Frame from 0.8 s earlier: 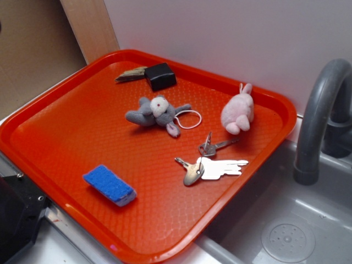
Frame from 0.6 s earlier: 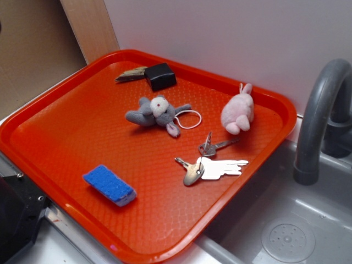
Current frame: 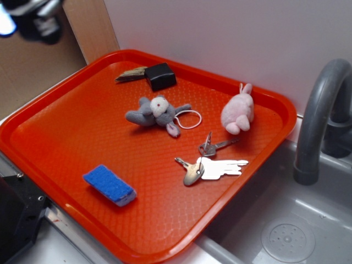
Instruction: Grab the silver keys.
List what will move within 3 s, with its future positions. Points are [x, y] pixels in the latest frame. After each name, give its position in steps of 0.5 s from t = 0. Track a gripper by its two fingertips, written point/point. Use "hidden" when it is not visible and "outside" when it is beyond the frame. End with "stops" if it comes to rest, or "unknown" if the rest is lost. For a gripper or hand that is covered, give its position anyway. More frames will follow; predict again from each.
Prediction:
bunch of silver keys: [207, 163] [207, 163] [207, 163] [207, 163] [199, 157] [180, 137] [122, 69]
black gripper: [4, 37]/[42, 42] [102, 64]/[153, 69] [153, 112]/[204, 120] [172, 155]/[215, 166] [174, 151]/[199, 158] [163, 123]/[173, 127] [104, 45]/[115, 48]

